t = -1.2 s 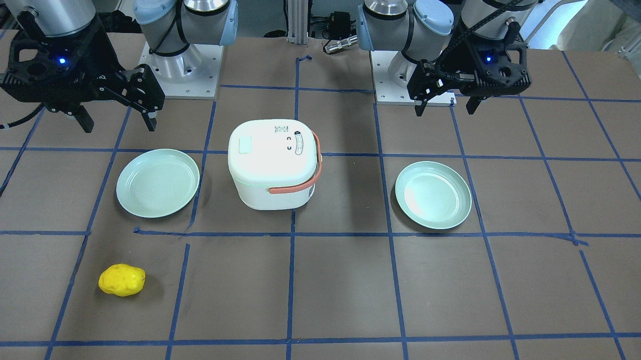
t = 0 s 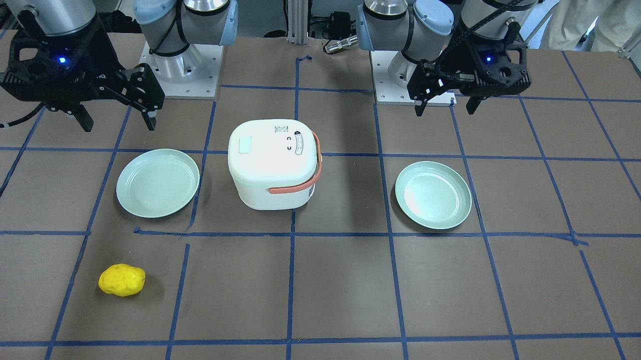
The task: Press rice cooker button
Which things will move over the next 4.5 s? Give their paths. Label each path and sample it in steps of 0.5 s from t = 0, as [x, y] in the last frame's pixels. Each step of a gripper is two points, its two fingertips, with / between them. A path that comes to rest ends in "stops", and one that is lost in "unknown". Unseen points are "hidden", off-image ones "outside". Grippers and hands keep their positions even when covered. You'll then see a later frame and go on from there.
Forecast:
robot's right gripper: [144, 126]/[83, 125] [149, 125]/[89, 124] [211, 126]/[164, 124] [232, 131]/[212, 131] [235, 134]/[235, 134] [238, 146]/[238, 146] [239, 147]/[239, 147] [241, 148]/[230, 149] [224, 148]/[178, 147] [155, 148]/[96, 145]

